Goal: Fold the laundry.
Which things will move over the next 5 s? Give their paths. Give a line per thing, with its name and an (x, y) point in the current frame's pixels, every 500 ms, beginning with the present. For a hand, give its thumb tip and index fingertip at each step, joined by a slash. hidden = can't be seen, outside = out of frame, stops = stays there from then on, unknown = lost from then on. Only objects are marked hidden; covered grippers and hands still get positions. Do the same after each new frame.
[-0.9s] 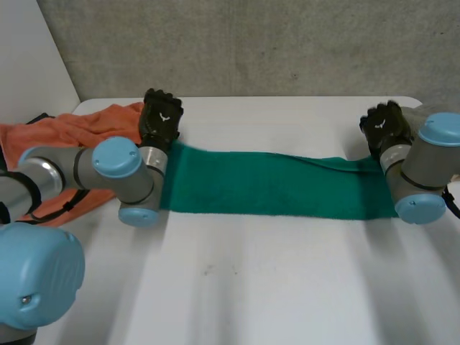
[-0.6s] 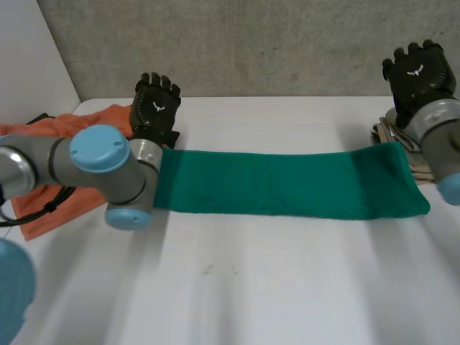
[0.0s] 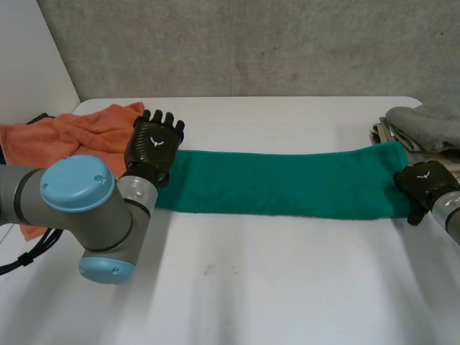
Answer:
green towel: (287, 184) (329, 193) (315, 187) (290, 194) (272, 196) (260, 192) (258, 199) (254, 200) (246, 200) (242, 193) (261, 184)
left robot hand: (165, 184)/(180, 123) (157, 180)/(174, 116) (145, 175)/(160, 104) (176, 176)/(193, 106) (195, 181)/(215, 110) (191, 184)/(209, 113) (236, 201)/(247, 133) (223, 217)/(238, 157) (239, 198)/(274, 130) (243, 190)/(284, 120) (238, 187)/(279, 116)
right robot hand: (413, 222)/(397, 178) outside (310, 149)/(281, 115) (324, 203)/(299, 154) (322, 231)/(304, 191) (252, 214)/(231, 182) (287, 206)/(270, 153) (294, 209)/(271, 156) (269, 240)/(247, 190) (260, 230)/(236, 187) (279, 210)/(255, 173)

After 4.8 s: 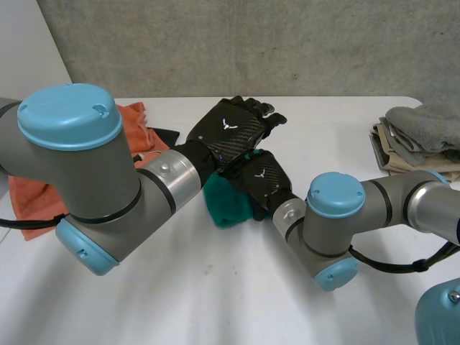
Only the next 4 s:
green towel: (239, 187) (295, 180) (356, 146) (417, 53) (433, 115) stops
orange towel: (80, 162) (80, 162) (80, 162) (80, 162) (80, 162) (80, 162) (80, 162) (128, 156) (208, 145)
black cloth: (95, 154) (95, 154) (95, 154) (95, 154) (95, 154) (95, 154) (95, 154) (122, 160) (167, 171)
left robot hand: (241, 190)/(284, 119) (232, 183)/(272, 111) (225, 175)/(264, 102) (228, 170)/(270, 93) (215, 180)/(255, 107) (157, 172)/(186, 108) (99, 164)/(117, 109) (127, 152)/(142, 100) (214, 137)/(229, 83)
right robot hand: (257, 218)/(231, 180) (312, 199)/(290, 163) (373, 154)/(357, 121) (440, 45)/(433, 13) outside outside (341, 218)/(312, 157) (346, 219)/(318, 158) (354, 220)/(328, 160)

